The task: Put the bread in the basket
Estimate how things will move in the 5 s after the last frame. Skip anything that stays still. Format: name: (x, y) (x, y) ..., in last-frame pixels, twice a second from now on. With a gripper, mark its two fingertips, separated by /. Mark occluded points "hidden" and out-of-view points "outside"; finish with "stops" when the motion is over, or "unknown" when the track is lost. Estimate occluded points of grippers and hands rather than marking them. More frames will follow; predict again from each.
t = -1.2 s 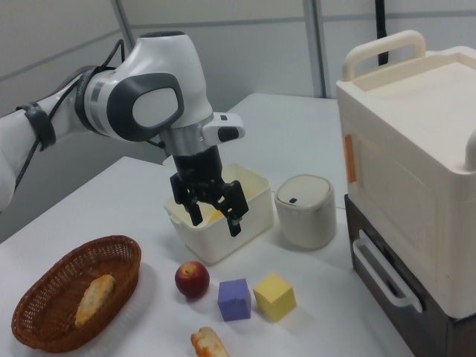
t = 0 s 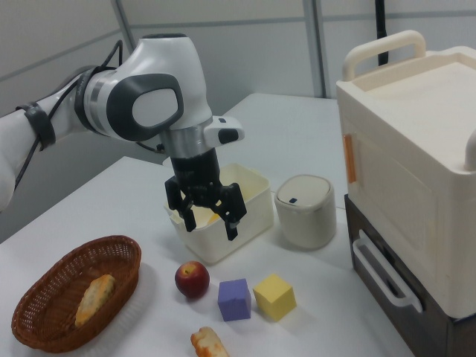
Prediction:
golden bread roll: (212, 350) (212, 350) (212, 350) (212, 350) (212, 350) (212, 350) (212, 350) (212, 350) (212, 350) (207, 341) (188, 330)
gripper: (232, 239)/(194, 231) (227, 244)/(186, 238) (225, 245)/(186, 238) (222, 246)/(187, 236) (224, 254)/(180, 250) (226, 261)/(181, 259) (221, 287)/(173, 290) (223, 325)/(176, 330) (233, 347)/(188, 352) (221, 351)/(202, 354) (189, 307)/(184, 307)

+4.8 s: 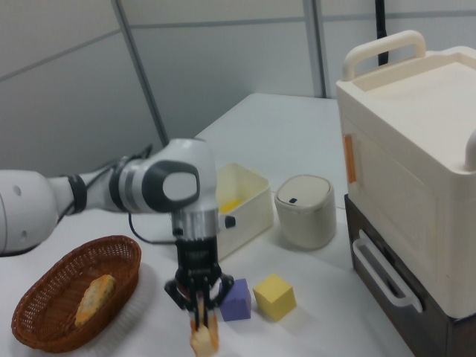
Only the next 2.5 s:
golden bread roll: (204, 335) (160, 322) (116, 308) (80, 297) (70, 301) (60, 304)
gripper: (205, 329)/(200, 330) (157, 283)/(153, 283) (97, 263)/(94, 262) (97, 258)/(64, 250) (175, 253)/(134, 250) (226, 252)/(187, 247)

